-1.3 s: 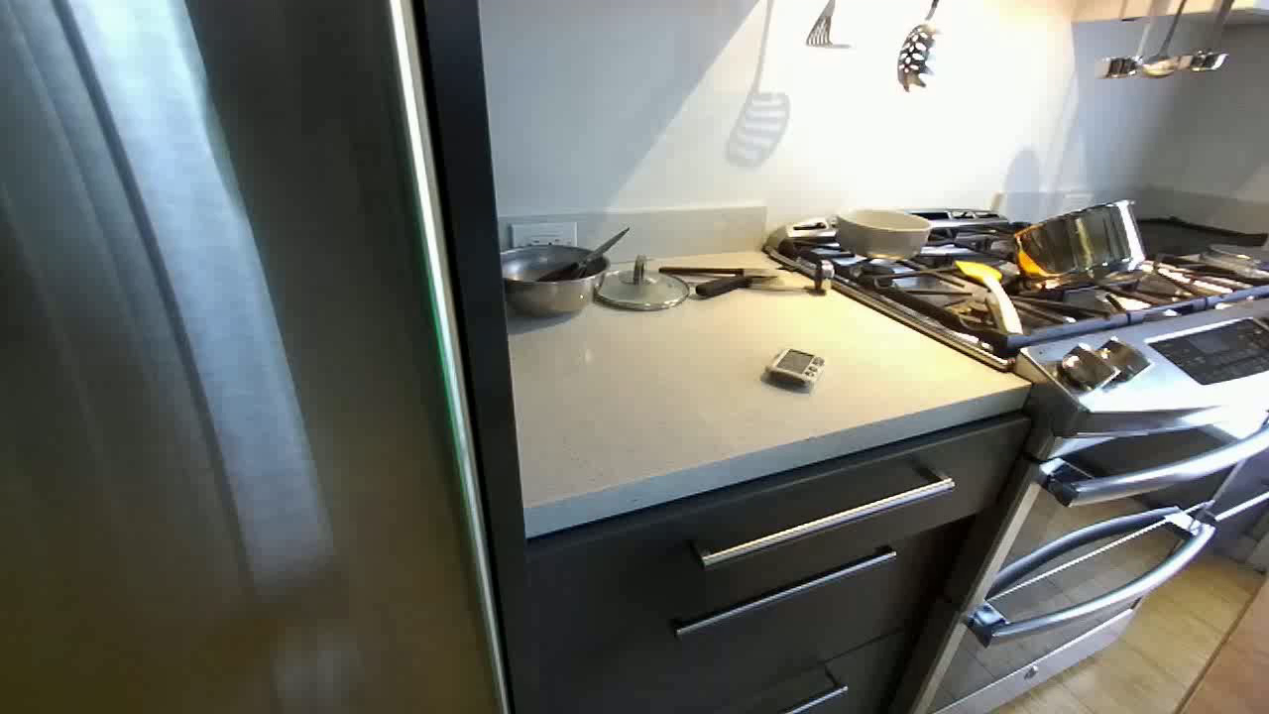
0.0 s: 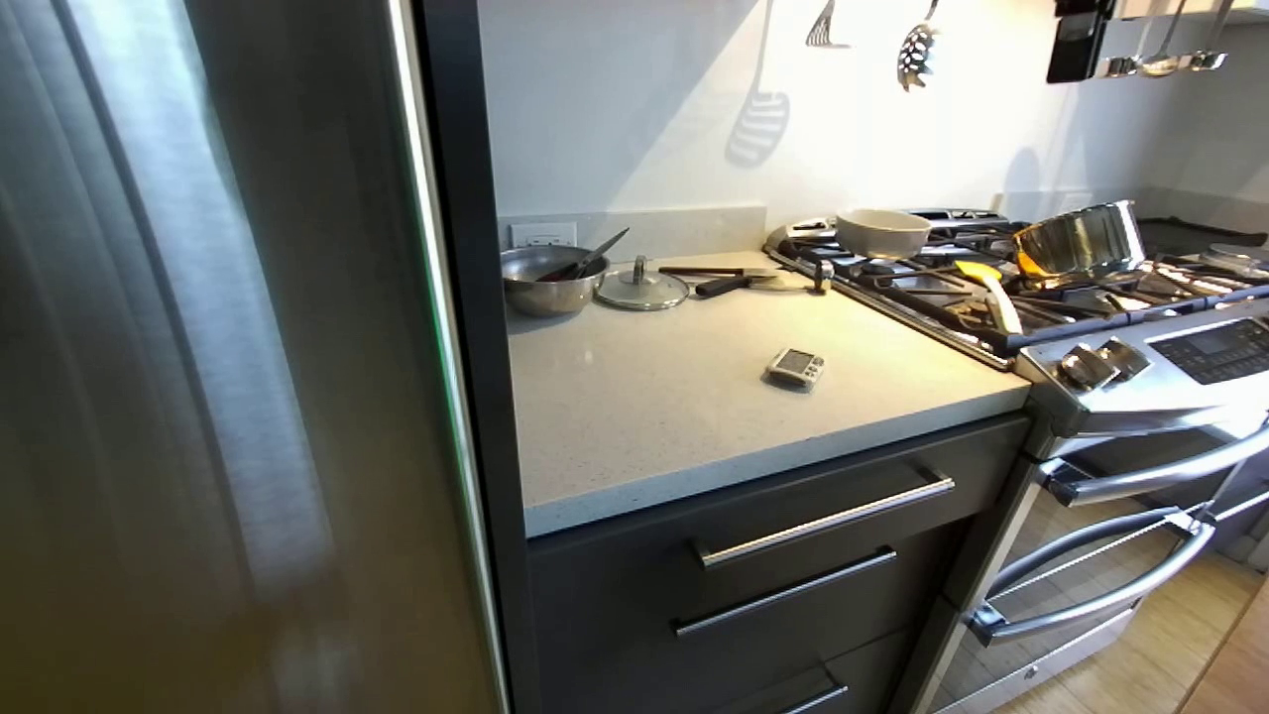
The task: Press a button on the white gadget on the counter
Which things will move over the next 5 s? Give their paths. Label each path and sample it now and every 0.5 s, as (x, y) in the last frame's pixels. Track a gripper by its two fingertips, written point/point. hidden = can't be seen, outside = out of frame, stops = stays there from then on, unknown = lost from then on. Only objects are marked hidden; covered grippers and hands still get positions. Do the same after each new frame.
gripper: (1075, 80)/(1068, 85) (1034, 123)/(1039, 127) (995, 162)/(1013, 174) (954, 237)/(964, 250) (950, 237)/(959, 249) (948, 250)/(952, 266) (926, 266)/(919, 291) (916, 261)/(908, 288) (882, 285)/(872, 314) (866, 321)/(860, 338) (847, 348)/(847, 348)

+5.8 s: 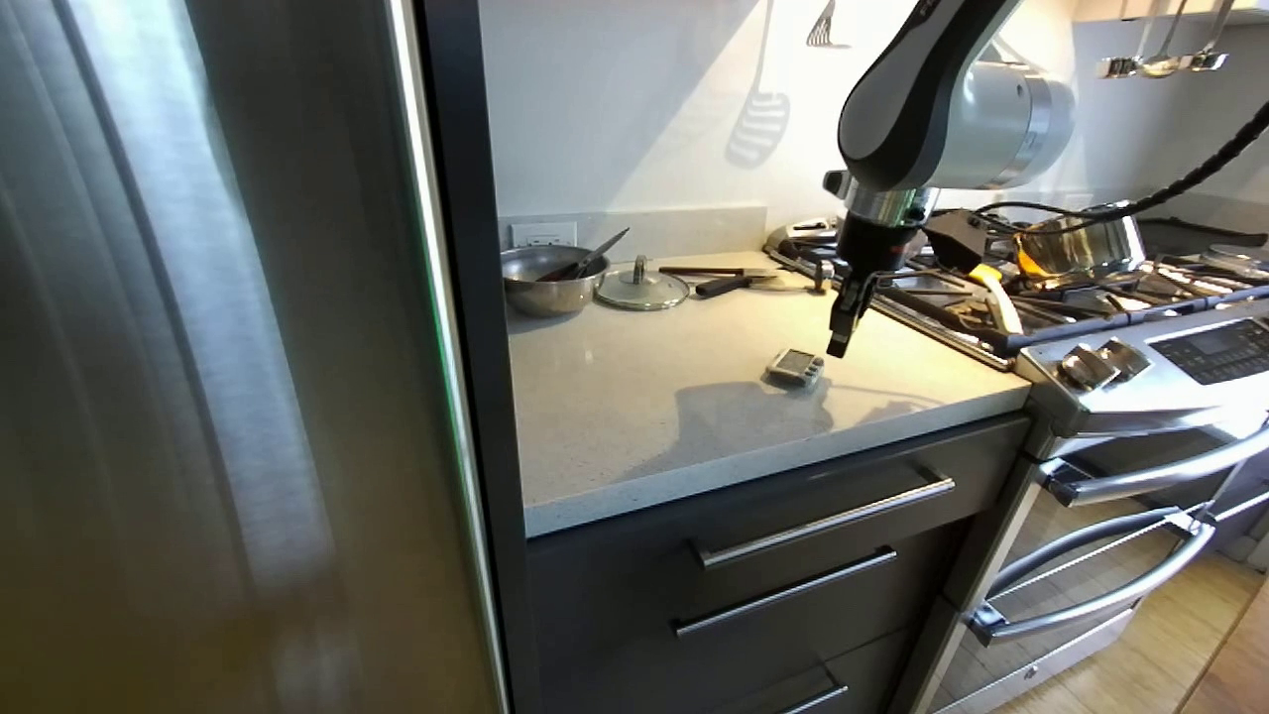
gripper: (834, 354)/(834, 355) (826, 358)/(826, 358) (822, 364)/(822, 365) (816, 355)/(816, 355) (816, 331)/(810, 342) (817, 306)/(807, 333) (812, 299)/(806, 328) (808, 292)/(804, 323) (809, 282)/(806, 313) (807, 275)/(806, 307) (807, 270)/(808, 302)

